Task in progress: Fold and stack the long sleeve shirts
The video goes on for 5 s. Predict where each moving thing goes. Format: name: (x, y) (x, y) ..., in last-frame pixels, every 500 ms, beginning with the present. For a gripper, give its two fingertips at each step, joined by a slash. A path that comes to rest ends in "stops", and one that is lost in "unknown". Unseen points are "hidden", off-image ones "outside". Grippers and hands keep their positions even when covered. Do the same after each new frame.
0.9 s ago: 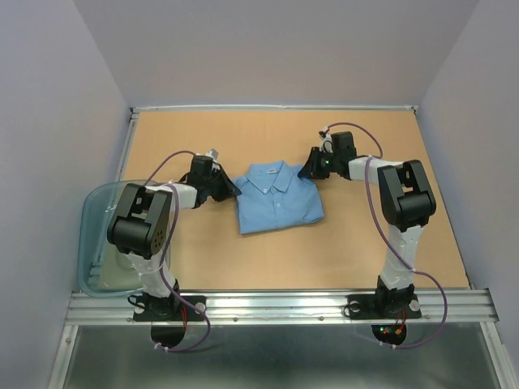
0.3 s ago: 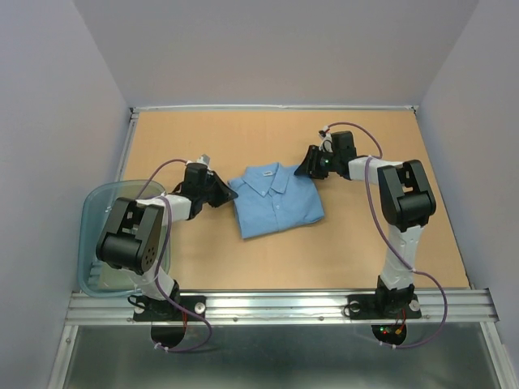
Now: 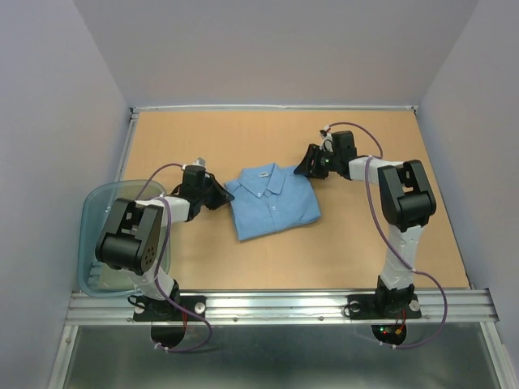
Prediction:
folded blue collared shirt: (272, 202) (272, 202) (272, 202) (272, 202) (272, 202) (278, 202) (285, 203) (286, 203) (286, 202) (285, 197) (284, 197)
robot's left gripper: (231, 197)/(232, 196) (219, 190)/(228, 183) (252, 175)/(262, 170) (230, 188)/(238, 181) (237, 178)/(246, 173) (241, 231)/(249, 225) (230, 217)/(239, 211) (212, 206)/(230, 198) (201, 200)/(221, 195) (213, 202)/(230, 196) (236, 220)/(252, 211)
robot's right gripper: (296, 172)/(305, 175) (298, 156)/(315, 160) (279, 161)/(291, 166) (284, 169)/(293, 174) (286, 176)/(294, 180) (295, 201)/(302, 208) (318, 189)/(329, 197) (329, 204)/(345, 216) (325, 206)/(333, 213) (332, 196)/(332, 196) (319, 199)/(331, 214)

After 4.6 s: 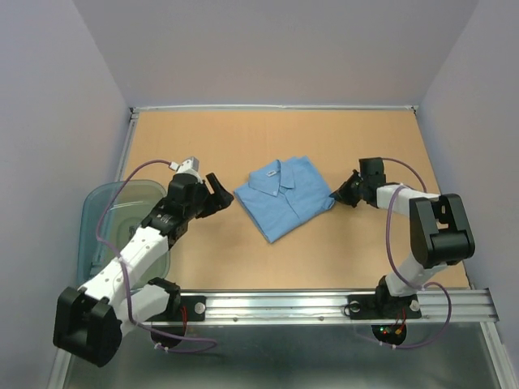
folded blue collared shirt: (285, 197) (284, 197) (283, 197) (255, 181) (217, 160) (199, 150) (199, 150) (172, 143) (159, 138) stops
robot's left gripper: (215, 203)/(233, 197) (237, 219)/(253, 211) (244, 207)/(248, 204) (232, 171)/(232, 171) (174, 148)/(176, 148) (163, 136)/(175, 133) (211, 159)/(224, 155) (183, 155)/(195, 152) (170, 150)/(182, 146) (166, 128)/(179, 122) (65, 139)/(97, 121)
robot's right gripper: (332, 196)/(332, 196) (319, 198)/(332, 214) (323, 190)/(339, 205) (331, 190)/(349, 201) (331, 189)/(351, 198) (330, 190)/(350, 199) (331, 188)/(352, 197) (331, 189)/(352, 197) (330, 188)/(352, 197) (345, 172)/(370, 179) (414, 159)/(446, 168)

